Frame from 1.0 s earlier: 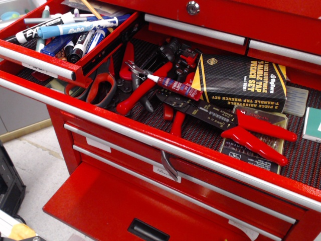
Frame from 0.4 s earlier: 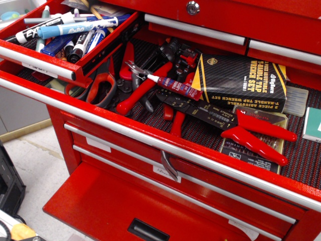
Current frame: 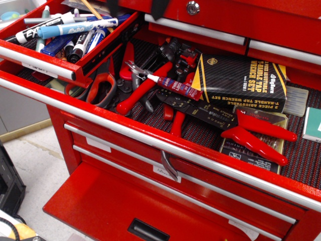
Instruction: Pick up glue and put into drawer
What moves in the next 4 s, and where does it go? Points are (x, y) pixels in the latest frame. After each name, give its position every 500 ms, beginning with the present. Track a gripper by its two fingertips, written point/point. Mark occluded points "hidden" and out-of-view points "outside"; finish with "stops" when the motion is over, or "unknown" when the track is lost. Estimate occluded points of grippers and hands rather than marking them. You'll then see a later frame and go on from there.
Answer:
red glue tube: (177, 87) (177, 87) (177, 87) (177, 87) (175, 88) (171, 90) (134, 61) (72, 26) (65, 44)
black robot gripper: (114, 17)/(156, 20) (155, 54)/(178, 42) (161, 86)/(181, 69) (162, 98)/(181, 79) (163, 100)/(178, 84) (162, 97)/(171, 88) (126, 65)/(135, 60) (65, 27)/(79, 27) (44, 19)/(74, 21)

